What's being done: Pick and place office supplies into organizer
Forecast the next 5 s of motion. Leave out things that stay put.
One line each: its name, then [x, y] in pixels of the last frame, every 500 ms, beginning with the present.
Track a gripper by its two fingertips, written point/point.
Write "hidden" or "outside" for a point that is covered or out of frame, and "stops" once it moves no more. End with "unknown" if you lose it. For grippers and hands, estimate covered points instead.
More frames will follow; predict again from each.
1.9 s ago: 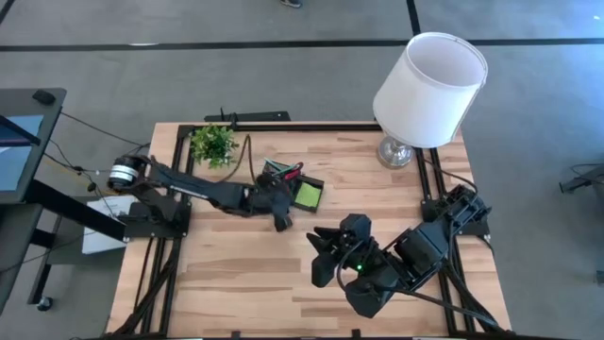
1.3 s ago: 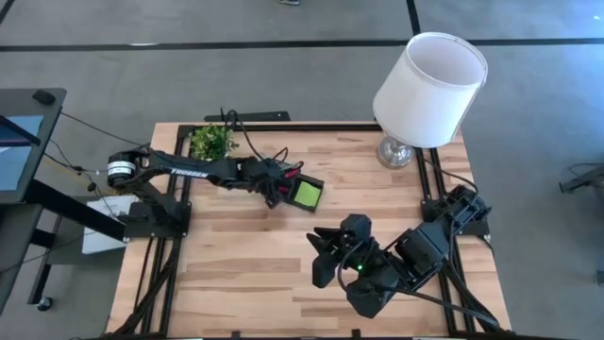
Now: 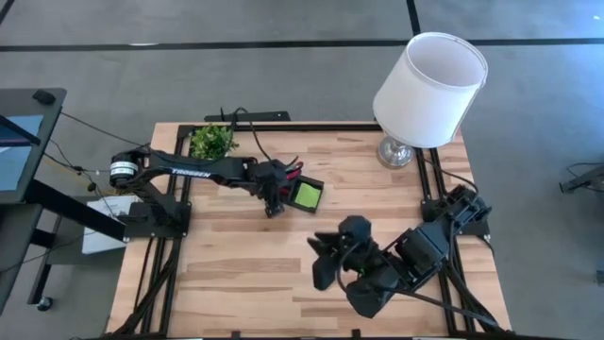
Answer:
robot's left gripper: [279, 192]/[283, 202] [285, 182]/[287, 194] [287, 177]/[289, 190] [280, 179]/[281, 192] stops
robot's right gripper: [309, 241]/[315, 236] [343, 304]/[350, 301] [348, 279]/[356, 279] [379, 269]/[385, 268] [366, 266]/[374, 265] [354, 255]/[369, 254] [362, 258]/[377, 259] [363, 254]/[378, 256] [360, 252]/[375, 255] [356, 245]/[362, 246] [340, 240]/[346, 241]

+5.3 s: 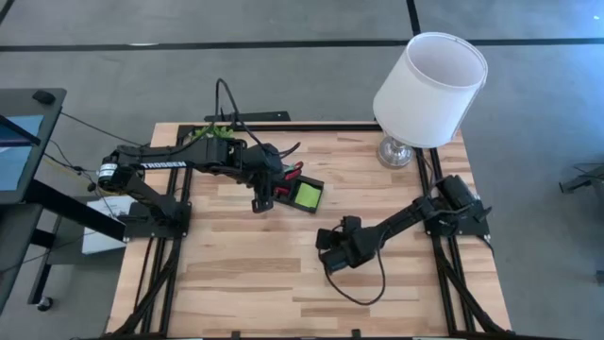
robot's left gripper: [274, 180]/[276, 193] [274, 180]/[276, 193] [274, 180]/[276, 193] [274, 180]/[276, 193] [275, 180]/[276, 193] [275, 180]/[276, 193] [257, 174]/[260, 187] [203, 133]/[209, 145] [189, 132]/[196, 145] stops
robot's right gripper: [335, 237]/[340, 239] [327, 239]/[339, 240] [323, 233]/[336, 235] [328, 231]/[339, 233] [330, 233]/[339, 235] [330, 234]/[339, 235] [320, 231]/[328, 232] [289, 202]/[296, 203] [278, 178]/[285, 179] [276, 192]/[284, 193] [265, 194]/[273, 194]

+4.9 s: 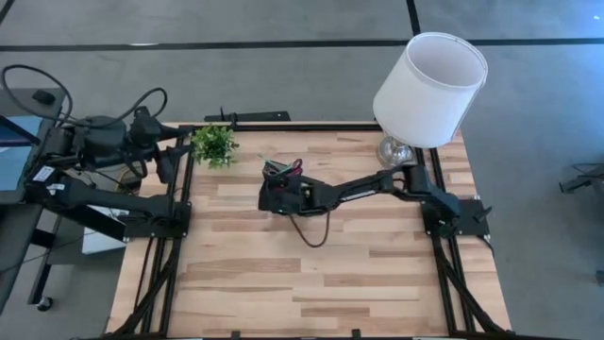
robot's left gripper: [191, 133]/[197, 145] [188, 136]/[194, 149] [188, 137]/[194, 150] [185, 141]/[191, 153] [183, 143]/[189, 154] [182, 143]/[190, 153] [174, 137]/[180, 147] [118, 142]/[121, 153] [158, 165]/[160, 175] [173, 163]/[175, 173] [171, 154]/[174, 164]
robot's right gripper: [269, 197]/[277, 198] [267, 185]/[275, 185] [268, 180]/[276, 179] [268, 184]/[275, 177] [274, 182]/[282, 174] [276, 183]/[283, 174] [271, 185]/[278, 175] [357, 165]/[361, 157] [377, 167]/[378, 157] [361, 195]/[358, 186] [375, 201]/[372, 194]

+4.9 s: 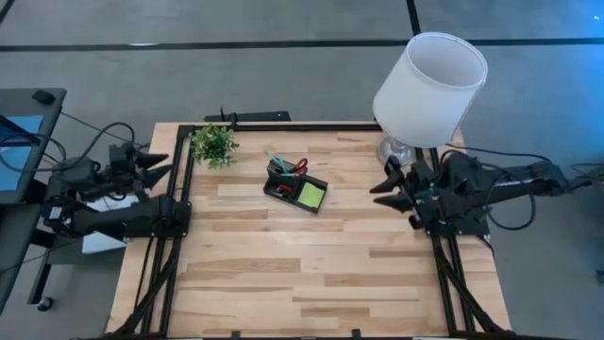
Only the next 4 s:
robot's left gripper: [171, 156]/[175, 166] [169, 151]/[171, 162] [190, 156]/[192, 168] [215, 168]/[213, 180] [225, 196]/[225, 203] [214, 201]/[219, 206] stops
robot's right gripper: [373, 201]/[370, 194] [383, 197]/[380, 191] stops

